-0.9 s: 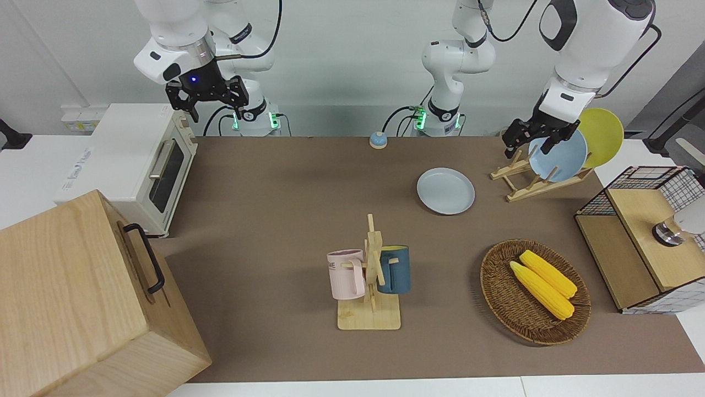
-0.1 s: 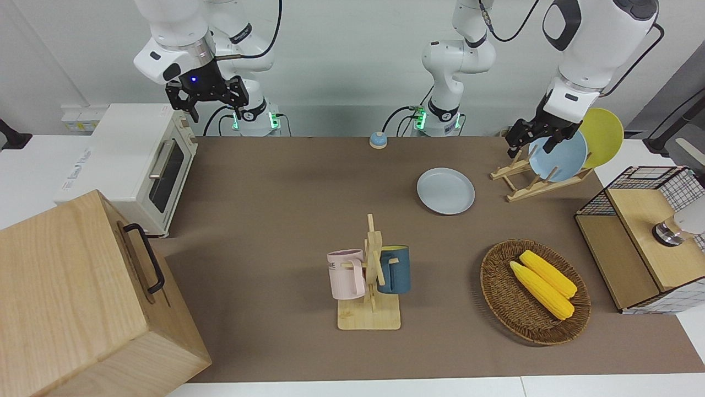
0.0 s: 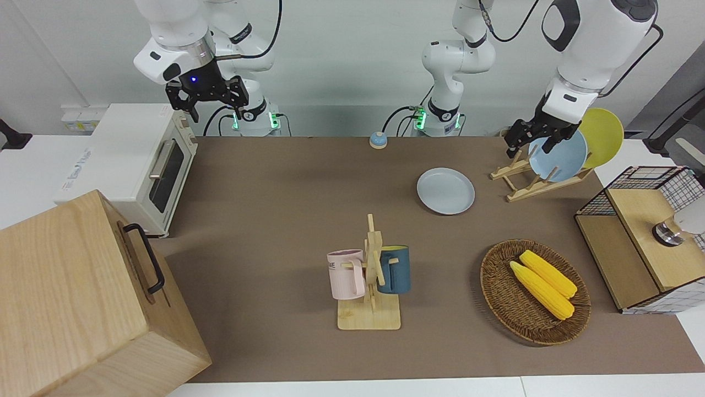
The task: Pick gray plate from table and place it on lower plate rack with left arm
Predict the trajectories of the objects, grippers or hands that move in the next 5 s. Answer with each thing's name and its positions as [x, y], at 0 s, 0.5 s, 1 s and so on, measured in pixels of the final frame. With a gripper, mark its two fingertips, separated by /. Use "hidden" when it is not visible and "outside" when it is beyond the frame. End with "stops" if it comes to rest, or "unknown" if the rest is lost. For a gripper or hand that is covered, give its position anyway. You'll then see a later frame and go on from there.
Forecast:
gray plate: [446, 191] [446, 191] [446, 191] [446, 191] [446, 191] [444, 191] [446, 196] [458, 195] [493, 181] [527, 162] [532, 155]
right gripper: [510, 157]/[546, 152] [498, 170]/[532, 165] [481, 182]/[510, 178] [470, 185]/[491, 180] [459, 187]/[471, 183] [464, 190]/[467, 186] [467, 189]/[469, 185] [482, 183]/[484, 180] [510, 166]/[514, 164] [535, 146]/[538, 145] [533, 141]/[536, 139]

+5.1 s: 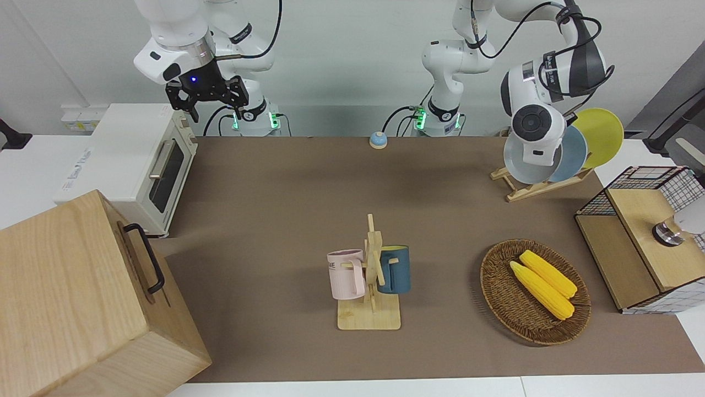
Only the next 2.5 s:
gray plate: [532, 154] [529, 159] [526, 163] stops
right gripper: [532, 140]/[535, 139] [526, 146]/[530, 144] [520, 152]/[524, 150] [512, 156]/[518, 154] [490, 159]/[506, 155] [475, 161]/[498, 156]

